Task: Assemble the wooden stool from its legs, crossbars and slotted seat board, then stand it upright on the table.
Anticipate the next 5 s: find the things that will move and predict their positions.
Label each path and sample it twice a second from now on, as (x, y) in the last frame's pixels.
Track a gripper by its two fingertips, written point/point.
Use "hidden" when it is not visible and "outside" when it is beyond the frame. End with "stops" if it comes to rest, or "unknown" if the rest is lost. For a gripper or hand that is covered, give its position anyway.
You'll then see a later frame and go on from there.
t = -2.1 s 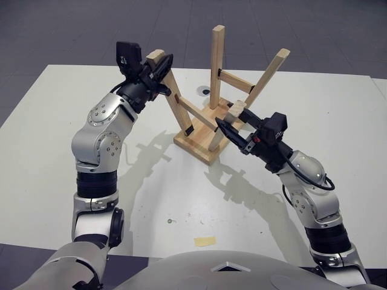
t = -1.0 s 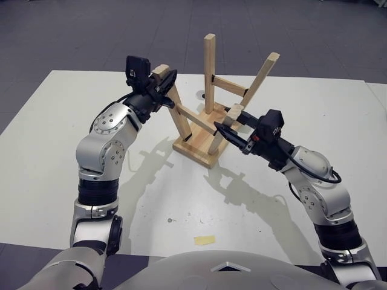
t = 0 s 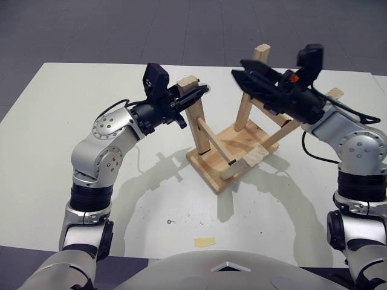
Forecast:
wooden stool: (242, 129) (232, 121) (222, 112) (213, 104) (208, 100) (209, 98) (208, 98) (196, 103) (196, 104) (203, 110) (212, 118)
left gripper: (207, 88)/(198, 80) (200, 80)/(187, 74) (192, 73)/(176, 69) (186, 67)/(167, 64) outside (212, 28)/(167, 15) outside (111, 68)/(68, 60) (158, 132)/(139, 106) (175, 154)/(166, 124) (171, 147)/(161, 123)
right gripper: (232, 71)/(241, 61) (243, 55)/(251, 52) (254, 38)/(262, 42) (266, 22)/(273, 30) (278, 6)/(284, 9) (279, 12)/(283, 17) (259, 74)/(275, 72) (226, 148)/(242, 135) (216, 139)/(232, 121) (220, 143)/(236, 124) (228, 163)/(243, 145)

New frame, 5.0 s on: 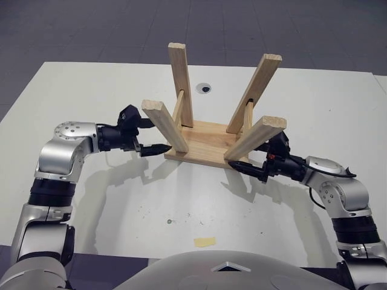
wooden stool: (212, 118) (209, 117) (208, 117) (205, 114) (199, 112) (195, 113) (193, 115) (187, 119) (183, 122) stops
left gripper: (171, 147)/(161, 123) (183, 154)/(175, 132) (184, 147)/(176, 132) (186, 141)/(177, 134) (180, 126)/(172, 126) (163, 108)/(153, 105) (151, 112)/(136, 103) (144, 120)/(130, 108) (136, 133)/(125, 117) (128, 146)/(121, 126) (141, 159)/(134, 138)
right gripper: (228, 163)/(243, 145) (232, 154)/(241, 147) (234, 146)/(241, 141) (239, 134)/(244, 134) (245, 127)/(248, 133) (240, 137)/(249, 138) (227, 155)/(243, 141) (224, 168)/(235, 144) (222, 174)/(232, 147) (222, 173)/(234, 147) (223, 171)/(234, 147)

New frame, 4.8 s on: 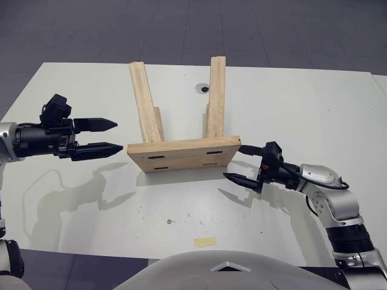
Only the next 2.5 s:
wooden stool: (182, 123) (182, 123) (186, 119) (203, 99) (218, 64) (221, 55)
left gripper: (123, 147)/(117, 124) (156, 170)/(149, 152) (151, 155)/(147, 146) (158, 101)/(154, 103) (164, 46)/(161, 53) (154, 36)/(149, 44)
right gripper: (223, 174)/(235, 148) (224, 166)/(233, 147) (230, 153)/(235, 146) (258, 109)/(259, 115) (279, 65)/(274, 80) (283, 62)/(278, 82)

